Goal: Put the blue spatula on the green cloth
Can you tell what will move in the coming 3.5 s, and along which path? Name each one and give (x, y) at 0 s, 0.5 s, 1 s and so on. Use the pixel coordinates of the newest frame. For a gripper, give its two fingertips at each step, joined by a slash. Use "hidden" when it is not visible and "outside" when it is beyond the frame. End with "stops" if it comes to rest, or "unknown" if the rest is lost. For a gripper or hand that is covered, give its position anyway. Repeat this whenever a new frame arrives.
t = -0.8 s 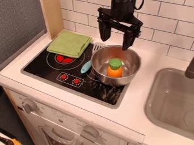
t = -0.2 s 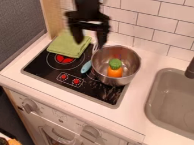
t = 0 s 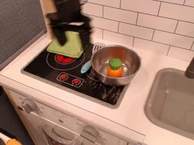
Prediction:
blue-handled spatula: (92, 58) (92, 58) (92, 58) (92, 58) (92, 56) (89, 53) (77, 41) (71, 33)
steel pot: (116, 65) (116, 65) (116, 65) (123, 63) (129, 63) (133, 62) stops
orange toy with green top: (115, 68) (115, 68) (115, 68) (121, 66) (128, 65) (132, 65) stops
black robot gripper: (62, 45)/(85, 49) (56, 65)/(79, 69) (58, 74)/(79, 79) (70, 73)/(88, 80) (77, 70)/(89, 75) (77, 68)/(83, 71) (65, 54)/(72, 57) (58, 46)/(66, 48)

